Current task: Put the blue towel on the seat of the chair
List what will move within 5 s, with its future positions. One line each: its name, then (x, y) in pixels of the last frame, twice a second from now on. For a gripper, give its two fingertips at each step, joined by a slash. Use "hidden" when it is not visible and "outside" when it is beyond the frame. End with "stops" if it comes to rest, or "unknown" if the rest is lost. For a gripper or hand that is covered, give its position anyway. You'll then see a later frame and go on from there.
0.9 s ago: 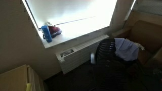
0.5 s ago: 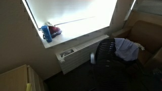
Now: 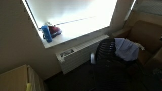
gripper: outside/(161, 39) outside/(157, 46) (152, 41)/(144, 43) (151, 45)/(143, 47) (147, 47)/(140, 49) (140, 45)/(135, 48) (142, 45)/(135, 48) (138, 47)/(132, 49) (133, 49)/(130, 50) (133, 49)/(130, 49) (135, 47)/(129, 49)

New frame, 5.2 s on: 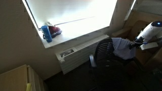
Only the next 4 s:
blue towel: (124, 49) (123, 47) (125, 39) (130, 29) (132, 27) (131, 35) (129, 44) (123, 53) (120, 58)
gripper: (134, 47)/(130, 48) (132, 45)/(131, 45) (131, 31)/(131, 31) (138, 11)/(137, 11) outside outside (142, 29)/(142, 29) (136, 33)/(136, 33) (136, 36)/(134, 35)

